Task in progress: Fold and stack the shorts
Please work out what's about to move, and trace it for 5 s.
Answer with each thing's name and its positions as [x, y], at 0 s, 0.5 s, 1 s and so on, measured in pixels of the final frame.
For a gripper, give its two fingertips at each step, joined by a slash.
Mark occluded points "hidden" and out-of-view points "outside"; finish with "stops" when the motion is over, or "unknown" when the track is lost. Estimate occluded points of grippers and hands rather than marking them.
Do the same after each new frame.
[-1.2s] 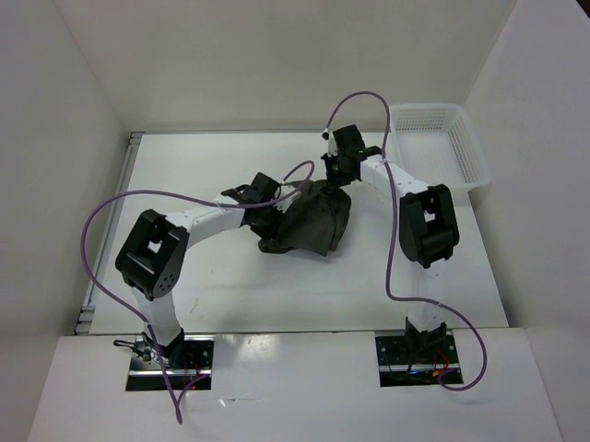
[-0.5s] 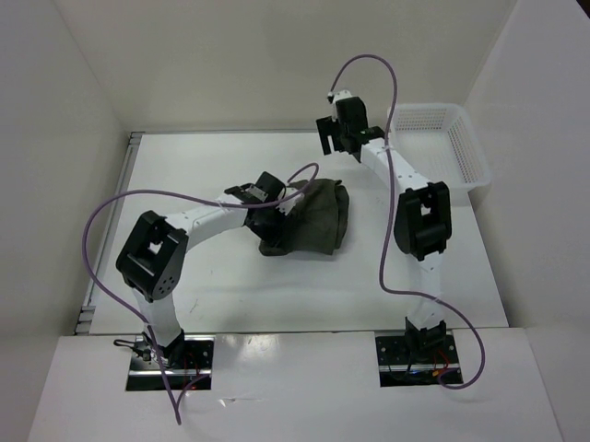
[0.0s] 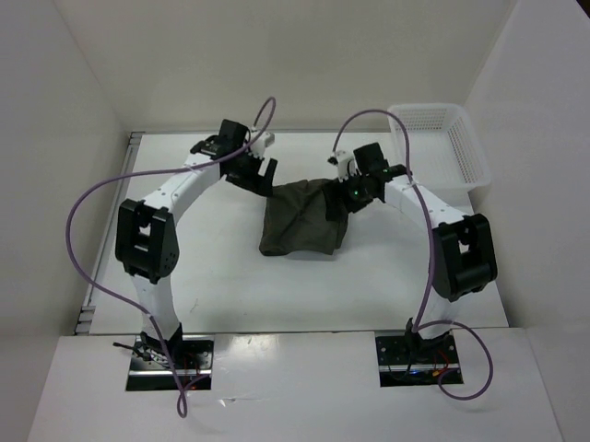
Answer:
dark olive shorts: [304, 217] [303, 217] [300, 214] [302, 207] [301, 205] [301, 205] [300, 209] [300, 209] [297, 206] [299, 209] [293, 214]
robot's left gripper: [251, 186]/[273, 195] [260, 199]/[278, 204] [269, 199]/[269, 199] [260, 188]/[263, 189] [246, 187]/[268, 193] [257, 226]/[273, 229] [267, 238]/[269, 238] [266, 238]/[269, 239] [264, 238]/[266, 239] [263, 244]/[271, 247] [242, 208]/[263, 210]
robot's right gripper: [327, 218]/[347, 207] [327, 249]/[344, 243] [329, 244]/[329, 244] [336, 237]/[349, 234] [339, 175]/[357, 169] [329, 180]/[345, 180] [327, 164]/[340, 165] [311, 172]/[325, 172] [315, 179]/[315, 179] [310, 163]/[328, 169] [327, 165]/[346, 165]

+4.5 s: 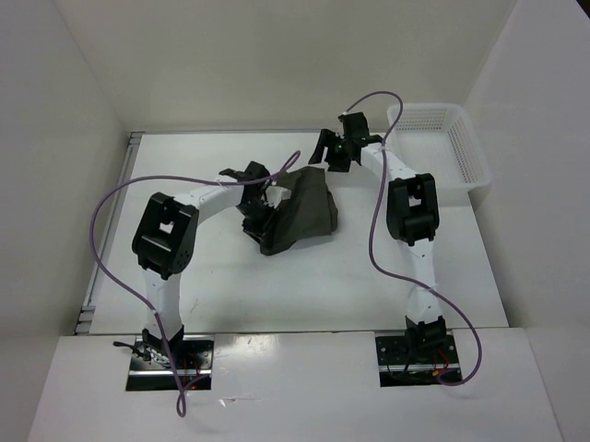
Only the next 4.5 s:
dark olive shorts: [299, 209] [293, 214] [288, 219] [286, 219] [284, 217] stops
robot's left gripper: [263, 244]/[271, 247] [242, 208]/[263, 210] [235, 206]/[256, 206] [252, 204]/[253, 204] [254, 199]/[255, 199] [251, 197]/[252, 197] [246, 189]/[256, 189] [226, 169]/[246, 171] [159, 174]/[188, 175] [143, 209]/[173, 206]
robot's right gripper: [310, 163]/[328, 169] [327, 165]/[346, 165] [323, 230]/[338, 225] [330, 236]/[342, 229] [308, 248]/[324, 243] [317, 245]/[317, 245] [312, 254]/[327, 245] [327, 226]/[345, 211] [382, 187]/[412, 173] [391, 206]/[423, 194]

